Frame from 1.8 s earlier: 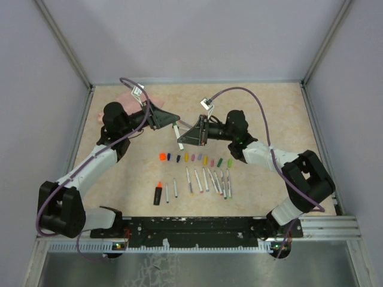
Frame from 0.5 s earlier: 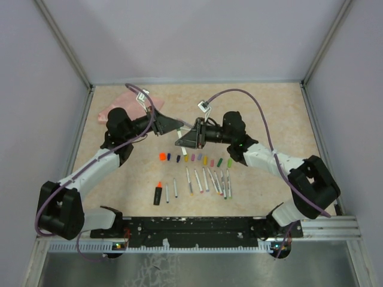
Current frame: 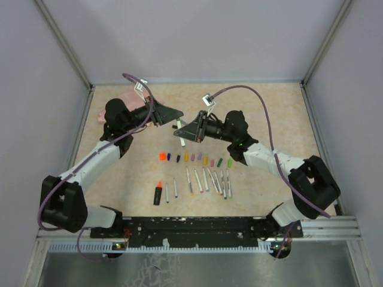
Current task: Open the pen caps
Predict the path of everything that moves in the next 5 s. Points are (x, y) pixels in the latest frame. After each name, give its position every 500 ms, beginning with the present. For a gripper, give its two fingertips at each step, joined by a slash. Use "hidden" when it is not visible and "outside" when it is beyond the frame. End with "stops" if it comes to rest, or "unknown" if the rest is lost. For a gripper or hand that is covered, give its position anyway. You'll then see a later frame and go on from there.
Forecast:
white marker with green end: (181, 133) (184, 150) (216, 160) (232, 179) (238, 186) (237, 185) stops
green pen cap: (178, 118) (161, 79) (162, 115) (163, 128) (165, 135) (166, 139) (170, 142) (181, 149) (190, 154) hidden hidden
robot's left gripper: (181, 111)/(181, 111) (162, 71)/(162, 71) (164, 110)/(164, 110) (167, 124)/(167, 124) (168, 130)/(168, 130) (170, 134)/(170, 134) (174, 137)/(174, 137) (183, 143)/(183, 143) (206, 154)/(206, 154) (231, 160)/(231, 160) (237, 164)/(237, 164)
robot's right gripper: (174, 134)/(175, 134) (178, 152)/(179, 151) (213, 161)/(214, 161) (234, 182)/(236, 182) (239, 187)/(240, 187) (236, 185)/(239, 186) (235, 185)/(239, 186) (233, 169)/(237, 170) (239, 157)/(251, 162) (256, 154)/(266, 164) (263, 158)/(272, 169)

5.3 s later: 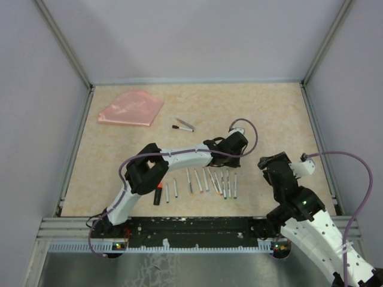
grey pen: (186, 124) (186, 124) (186, 124) (186, 124) (186, 124) (186, 124) (186, 124) (186, 124) (189, 121) (202, 128) (204, 131)
translucent peach pen cap: (179, 120) (179, 120) (179, 120) (179, 120) (179, 120) (179, 120) (179, 120) (179, 120) (185, 116) hidden hidden
robot's left gripper: (237, 164)/(237, 164) (234, 163)/(239, 164) (231, 148)/(237, 150) (189, 138)/(207, 144) (156, 137)/(174, 138) (144, 139)/(163, 138) (142, 141)/(161, 139) (143, 141)/(161, 139) (143, 142)/(161, 140) (147, 142)/(164, 139) (153, 141)/(169, 138)
robot's right gripper: (263, 158)/(271, 170) (263, 159)/(271, 170) (262, 155)/(272, 166) (240, 148)/(254, 154) (199, 128)/(214, 128) (186, 121)/(192, 119) (185, 126)/(190, 124) (184, 125)/(189, 124) (189, 124)/(190, 124) (202, 132)/(204, 131) (205, 136)/(207, 135)

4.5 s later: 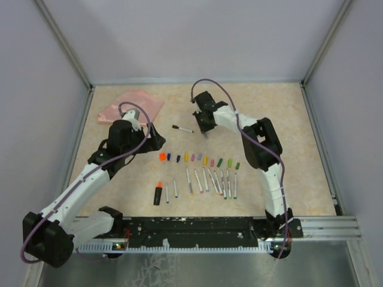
grey pen: (202, 129) (204, 131) (205, 132) (203, 130) (196, 131) (191, 136) (188, 141) (189, 144) (191, 147) (191, 146) (194, 146)
translucent peach pen cap: hidden hidden (200, 123) (200, 120) (193, 120) (188, 127) (185, 131) (185, 134) (187, 137) (188, 136) (191, 136)
robot's left gripper: (147, 142)/(164, 139) (154, 141)/(169, 138) (165, 140)/(176, 138) (173, 135)/(180, 133) (179, 126)/(184, 123) (185, 124)/(189, 122) (189, 126)/(190, 125) (189, 129)/(189, 129) (192, 130)/(192, 130) stops
robot's right gripper: (203, 132)/(204, 132) (205, 136)/(207, 135) (209, 141)/(210, 141) (203, 132)/(204, 132) (196, 133)/(196, 133) (190, 137)/(191, 137) (187, 141)/(187, 141) (186, 143)/(189, 141) (182, 145)/(184, 144) (185, 146)/(185, 145) (187, 148)/(188, 147)

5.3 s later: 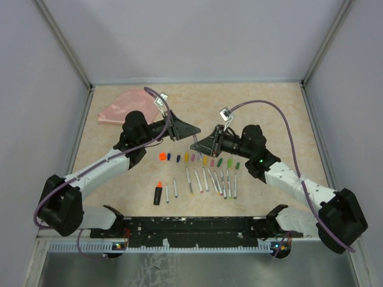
grey pen: (197, 146) (200, 141) (203, 136) (206, 134) (210, 142) (213, 150) (220, 160) (231, 172) (243, 185) (245, 189) (245, 190)
translucent peach pen cap: (194, 136) (198, 131) (201, 126) (202, 119) (191, 109) (180, 98) (173, 98) (172, 117) (171, 136) (173, 143) (176, 146)
robot's left gripper: (199, 128)/(199, 128) (202, 121)/(202, 121) (205, 116)/(205, 116) (207, 112)/(207, 112) (207, 105)/(208, 105) (166, 50)/(167, 49) (176, 104)/(176, 104) (175, 133)/(175, 133) (175, 135)/(175, 135) stops
robot's right gripper: (191, 147)/(191, 146) (195, 140)/(195, 140) (197, 136)/(198, 136) (200, 133)/(200, 132) (201, 128)/(202, 128) (198, 159)/(199, 159) (223, 162)/(225, 162) (242, 184)/(244, 185) (245, 189)/(247, 190) stops

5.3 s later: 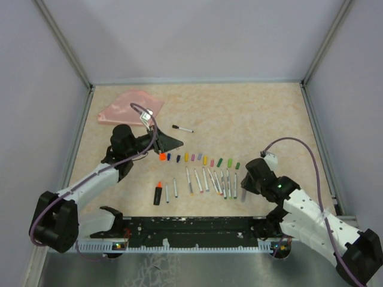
translucent peach pen cap: (178, 148) (204, 158) (213, 162) (222, 164) (226, 164) hidden hidden hidden (245, 167) stops
robot's left gripper: (183, 143)/(183, 143) (209, 155)/(209, 155) (223, 160)/(224, 161) (225, 160)/(226, 161) (235, 161)/(236, 162) (246, 162)/(247, 162) (248, 165)/(249, 165) (246, 166)/(249, 167) (246, 165)/(249, 167) (246, 159)/(251, 161) (222, 136)/(229, 138)
robot's right gripper: (242, 182)/(247, 184) (241, 168)/(252, 174) (255, 171)/(267, 180) (254, 175)/(264, 184) (258, 174)/(265, 183) (265, 179)/(271, 189) (266, 179)/(272, 189) (267, 178)/(272, 188) (267, 178)/(272, 188) (267, 176)/(272, 186) (265, 169)/(271, 178)

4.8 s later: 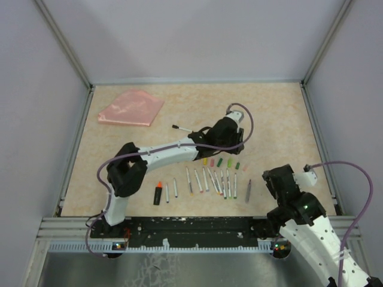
robot's left gripper: (236, 145)/(243, 147) (202, 132)/(208, 134) (188, 131)/(195, 133) (173, 130)/(186, 132) (164, 132)/(182, 135) (161, 134)/(179, 136) (160, 134)/(178, 135) (159, 134)/(177, 135) (154, 134)/(173, 134) (146, 135)/(164, 133) (143, 136)/(160, 132)
robot's right gripper: (267, 172)/(272, 182) (261, 164)/(267, 172) (254, 158)/(261, 165) (242, 155)/(251, 160) (230, 146)/(240, 150) (224, 144)/(235, 147) (220, 141)/(230, 143) (211, 136)/(221, 138) (198, 128)/(208, 128) (189, 125)/(198, 121) (183, 132)/(191, 128)

